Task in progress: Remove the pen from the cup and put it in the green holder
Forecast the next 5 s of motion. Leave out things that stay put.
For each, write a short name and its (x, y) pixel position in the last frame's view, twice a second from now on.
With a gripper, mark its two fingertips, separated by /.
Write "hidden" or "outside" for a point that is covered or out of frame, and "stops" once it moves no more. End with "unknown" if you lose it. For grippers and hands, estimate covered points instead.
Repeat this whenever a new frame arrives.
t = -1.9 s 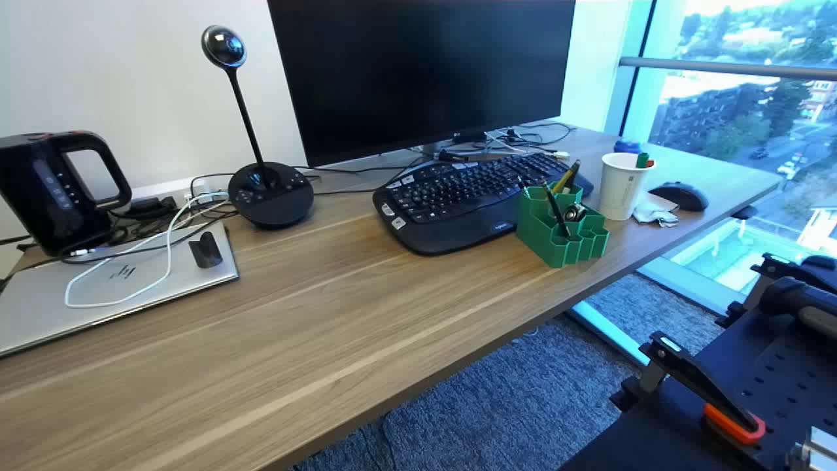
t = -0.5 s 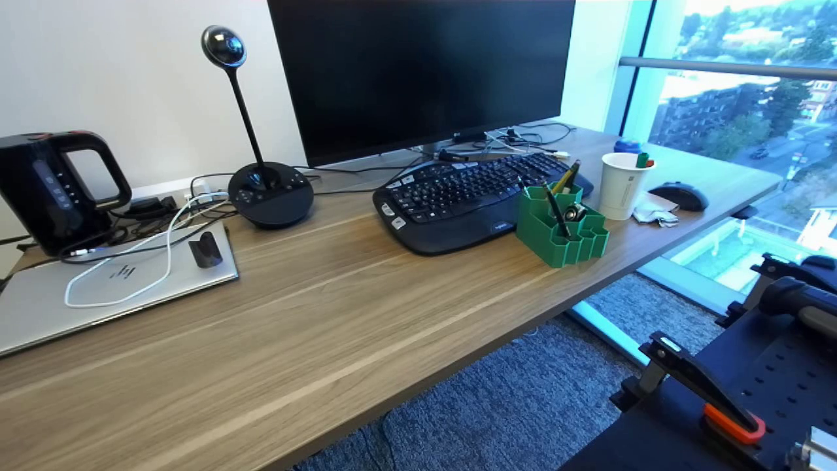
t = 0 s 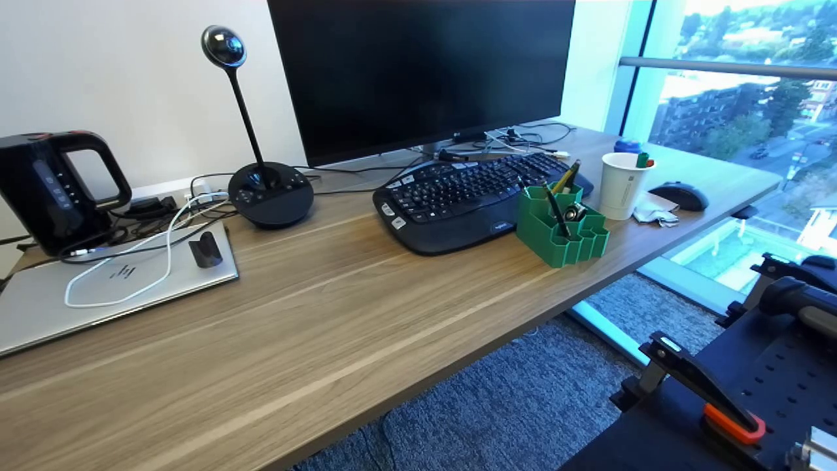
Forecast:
gripper: outside outside outside outside/(693, 8) outside outside outside outside outside (731, 9)/(665, 7) (747, 33)/(682, 36)

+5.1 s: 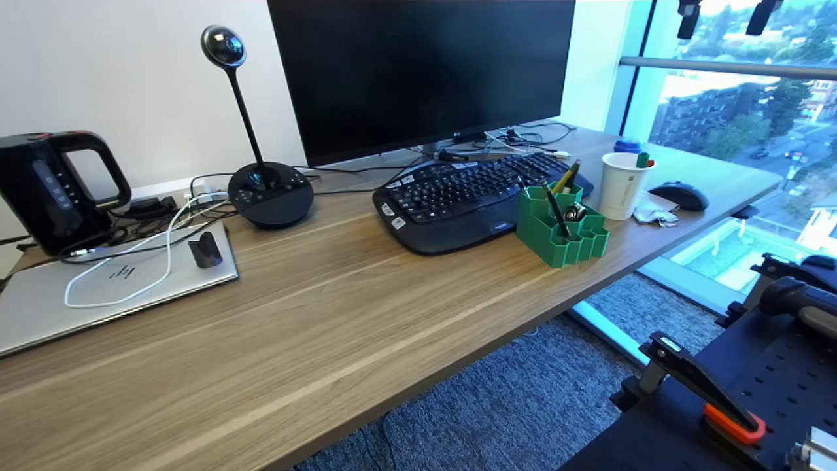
gripper: (750, 36)/(687, 40) (756, 40)/(694, 44) (755, 42)/(692, 46) (707, 72)/(648, 77) (686, 92)/(629, 96) (685, 105)/(628, 109) (679, 120)/(622, 126) (684, 129)/(627, 135) stops

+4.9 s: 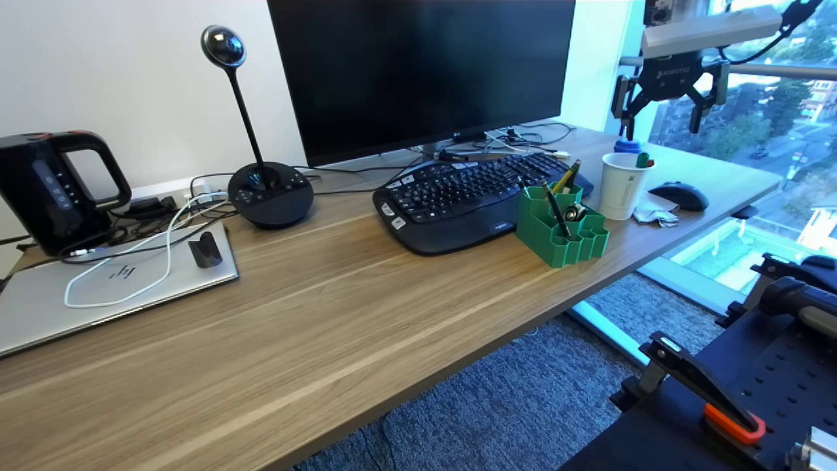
green Expo marker: (629, 183) (629, 183) (629, 183) (629, 183) (629, 183) (629, 183) (626, 176) (620, 161) (615, 135) (609, 122) (592, 122)
gripper: (690, 131)/(631, 139) (678, 136)/(622, 143) (670, 146)/(615, 152) (667, 151)/(612, 158) (657, 157)/(619, 160) (642, 160)/(631, 161) (638, 154)/(627, 155) (631, 139)/(620, 140) (627, 111)/(616, 111) (625, 93)/(614, 93) (615, 81)/(603, 82)

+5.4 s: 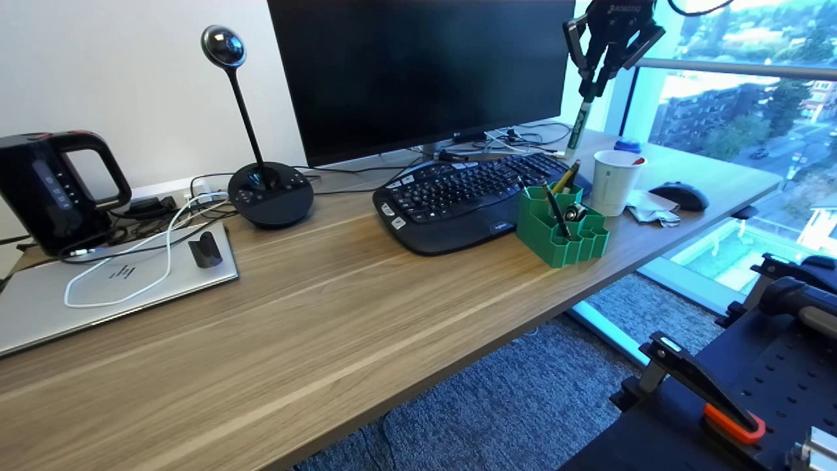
green Expo marker: (579, 122) (576, 133) (585, 144) (600, 151) (614, 161) (625, 172) (627, 175) (628, 178) (622, 182) (602, 188) (597, 188)
gripper: (595, 94)/(583, 94) (589, 107)/(578, 107) (600, 113)/(589, 113) (615, 115)/(603, 115) (633, 131)/(621, 131) (644, 140)/(633, 141) (650, 141)/(639, 142) (649, 143)/(638, 144) (638, 149)/(628, 151) (616, 158)/(607, 160) (610, 156)/(601, 157)

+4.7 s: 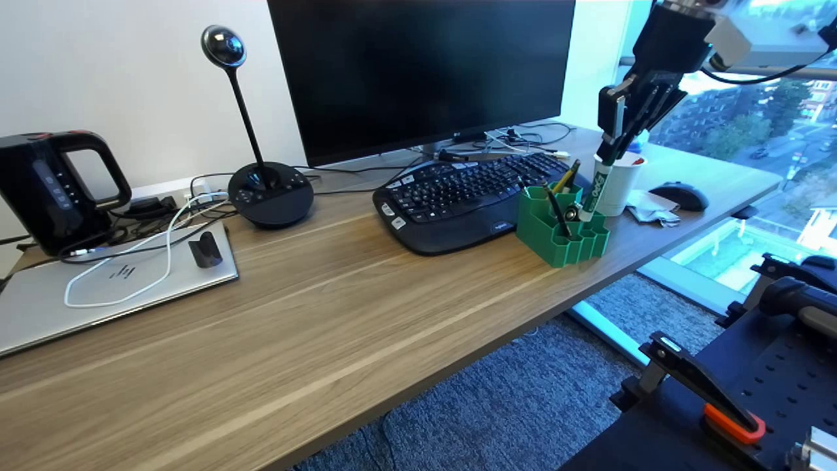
green Expo marker: (596, 190) (598, 187) (600, 178) (604, 169) (617, 164) (638, 173) (640, 180) (638, 185) (630, 182) (624, 188) (620, 190)
gripper: (611, 156)/(602, 158) (611, 155)/(603, 157) (615, 150)/(606, 151) (618, 138)/(609, 139) (628, 134)/(619, 135) (654, 141)/(645, 143) (656, 148)/(647, 150) (652, 153)/(643, 155) (643, 152)/(633, 153) (637, 158)/(627, 160) (634, 161)/(625, 162)

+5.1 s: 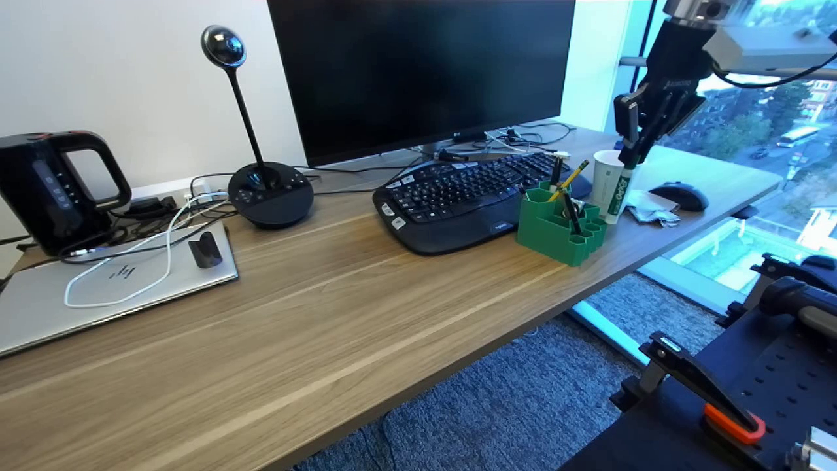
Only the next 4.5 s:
gripper: (634, 161)/(624, 162) (627, 158)/(617, 159) (619, 160)/(610, 161) (618, 160)/(609, 161) (619, 156)/(609, 157) (619, 151)/(610, 152) (620, 151)/(611, 152) (629, 149)/(620, 150) stops

